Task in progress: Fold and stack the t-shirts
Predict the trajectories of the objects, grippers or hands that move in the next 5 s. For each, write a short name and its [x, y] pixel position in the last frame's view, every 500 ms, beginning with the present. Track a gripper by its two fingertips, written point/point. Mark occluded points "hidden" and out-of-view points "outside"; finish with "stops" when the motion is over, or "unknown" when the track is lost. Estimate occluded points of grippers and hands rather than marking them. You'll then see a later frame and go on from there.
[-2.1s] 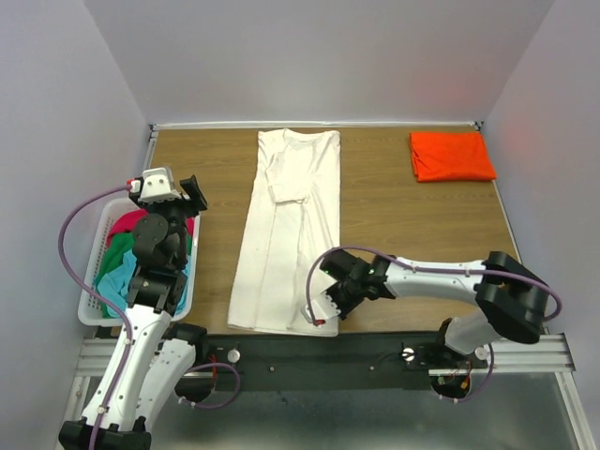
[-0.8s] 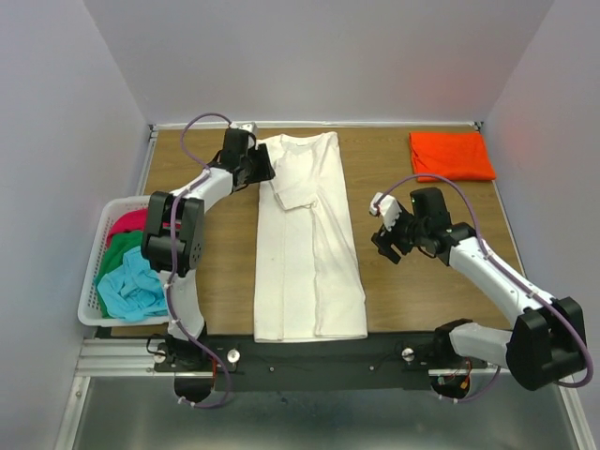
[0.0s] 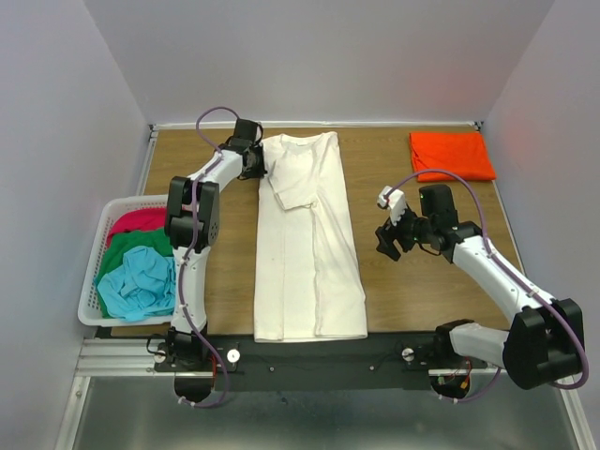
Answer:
white t-shirt: [307, 241] [299, 233] [293, 228] [293, 228] [299, 226] [317, 221] [330, 218] [332, 222] [335, 226] [334, 237] [334, 240]
robot's left gripper: [261, 176]/[261, 176] [241, 165]/[249, 163] [210, 148]/[229, 148] [203, 178]/[225, 179] [205, 176]/[226, 178] [215, 166]/[238, 174] [251, 194]/[270, 200] [267, 257]/[280, 257] [295, 275]/[295, 275] [289, 281]/[302, 281] [266, 189]/[288, 193]
robot's right gripper: [378, 248]/[391, 229] [376, 248]/[389, 230] [345, 193]/[359, 189] [326, 174]/[338, 177] [329, 175]/[329, 175] [369, 175]/[369, 175] [378, 177]/[389, 176] [379, 210]/[387, 204] [383, 211]/[391, 203] [369, 280]/[370, 254] [359, 250]/[366, 237]

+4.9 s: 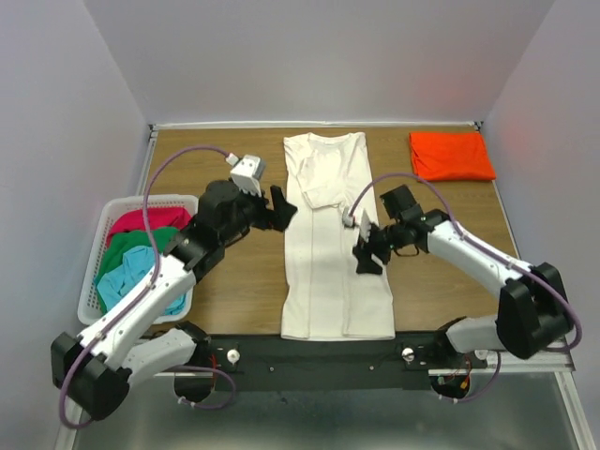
white t-shirt: [334, 240] [334, 240] [334, 239] [333, 235] [330, 218] [329, 216] stops
robot's left gripper: [271, 202]/[296, 208] [275, 196]/[286, 196] [284, 189]/[290, 189] [289, 188]/[289, 188] [282, 167]/[282, 167] [269, 173]/[281, 171] [302, 184]/[316, 203] [278, 219]/[290, 252] [295, 254]/[296, 285] [313, 286]/[307, 312] [311, 291]/[306, 308]
robot's right gripper: [357, 271]/[361, 252] [376, 198]/[384, 197] [370, 192]/[376, 192] [369, 187]/[369, 187] [367, 171]/[367, 171] [370, 173]/[377, 173] [357, 244]/[360, 223] [368, 321]/[360, 293] [362, 291]/[361, 286] [365, 287]/[365, 287] [367, 283]/[367, 283]

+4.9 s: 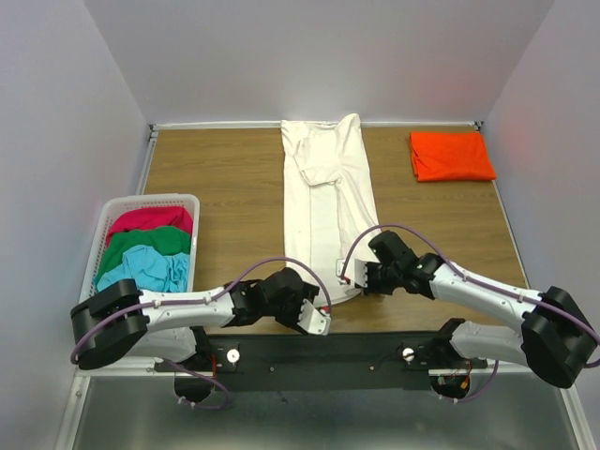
white t-shirt: [329, 213] [329, 210] [329, 205] [329, 188] [329, 180] [329, 178] [329, 176] [329, 176] [331, 180] [337, 194] [343, 208]
robot's left gripper: [309, 290]/[303, 311] [308, 300]/[308, 300] [307, 289]/[307, 289] [301, 218]/[301, 218] [310, 186]/[310, 186] [307, 177]/[307, 177] [292, 134]/[306, 156] [305, 195]/[306, 218] [304, 217]/[303, 236] [302, 218]/[302, 226] [305, 239]/[305, 239]
robot's right gripper: [367, 284]/[367, 284] [367, 282]/[367, 282] [362, 270]/[362, 270] [360, 214]/[360, 214] [359, 189]/[359, 189] [357, 180]/[357, 180] [356, 158]/[379, 146] [369, 223]/[373, 199] [363, 236]/[366, 213] [363, 223]/[365, 216] [368, 238]/[368, 238]

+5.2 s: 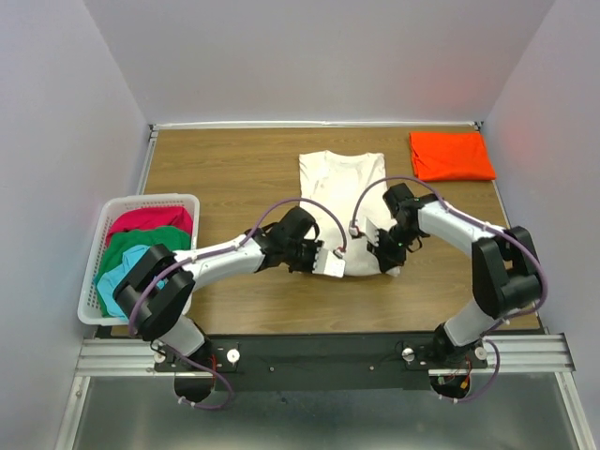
white t-shirt: [345, 214] [349, 214] [353, 203] [346, 192] [342, 184] [338, 178] [338, 178] [337, 177] [336, 176] [335, 178] [354, 168]
robot's left gripper: [316, 264]/[316, 264] [323, 264]/[323, 264] [323, 199]/[323, 199] [314, 171]/[314, 171] [309, 163]/[309, 163] [262, 126]/[284, 139] [292, 132]/[308, 137] [297, 166]/[298, 165] [288, 170]/[289, 170] [288, 171]/[289, 171] [269, 172]/[280, 170]
robot's right gripper: [382, 269]/[382, 269] [390, 254]/[390, 254] [390, 195]/[390, 195] [375, 164]/[375, 164] [368, 160]/[368, 160] [362, 147]/[383, 139] [360, 155]/[380, 153] [363, 157]/[383, 157] [356, 160]/[373, 162] [355, 168]/[355, 168] [372, 153]/[372, 153]

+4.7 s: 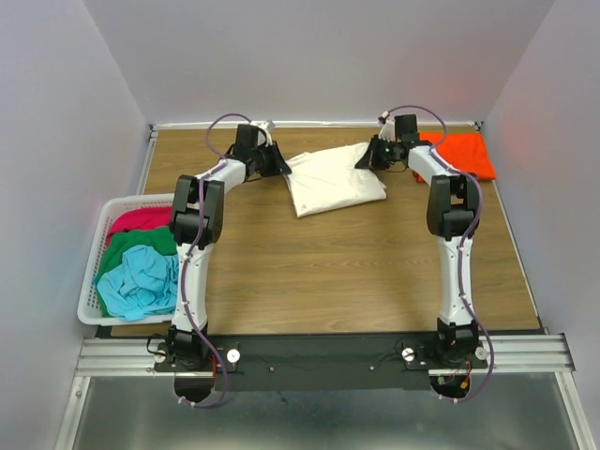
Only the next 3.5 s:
white t-shirt: [335, 179] [367, 160] [390, 153] [407, 144] [424, 137] [441, 138] [444, 147] [449, 151]
robot's left gripper: [287, 172]/[289, 171] [253, 156]/[265, 155] [240, 178]/[254, 181] [238, 180]/[252, 183] [238, 180]/[252, 184] [238, 181]/[252, 184] [239, 183]/[253, 186] [231, 179]/[246, 182]
robot's right gripper: [356, 168]/[356, 168] [384, 138]/[384, 138] [406, 127]/[406, 127] [419, 112]/[419, 112] [439, 105]/[439, 105] [463, 105]/[463, 105] [466, 117]/[466, 117] [463, 130]/[492, 121]

